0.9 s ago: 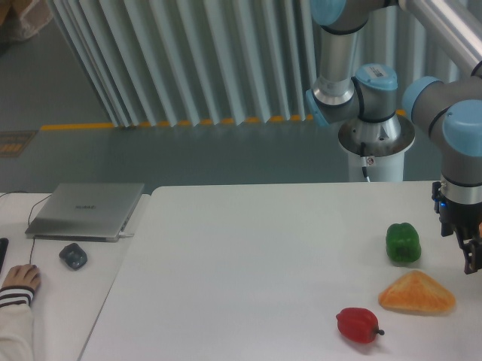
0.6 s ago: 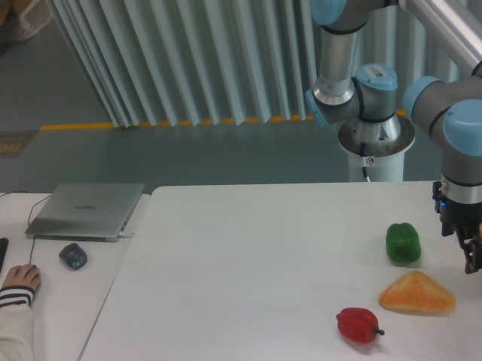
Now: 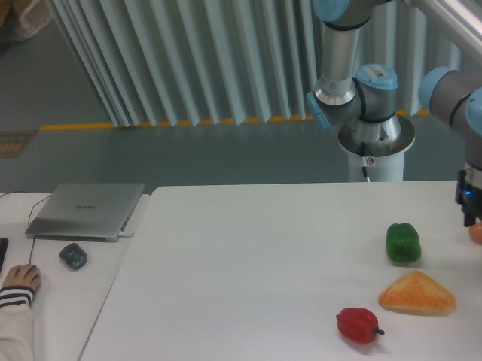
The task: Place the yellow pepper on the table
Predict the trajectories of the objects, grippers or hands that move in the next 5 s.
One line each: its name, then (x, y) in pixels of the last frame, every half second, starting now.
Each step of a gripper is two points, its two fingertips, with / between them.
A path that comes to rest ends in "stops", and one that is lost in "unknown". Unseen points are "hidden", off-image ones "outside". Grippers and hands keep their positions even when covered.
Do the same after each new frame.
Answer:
gripper: outside/(470, 227) outside outside outside outside outside outside outside outside outside/(476, 261) outside/(458, 265)

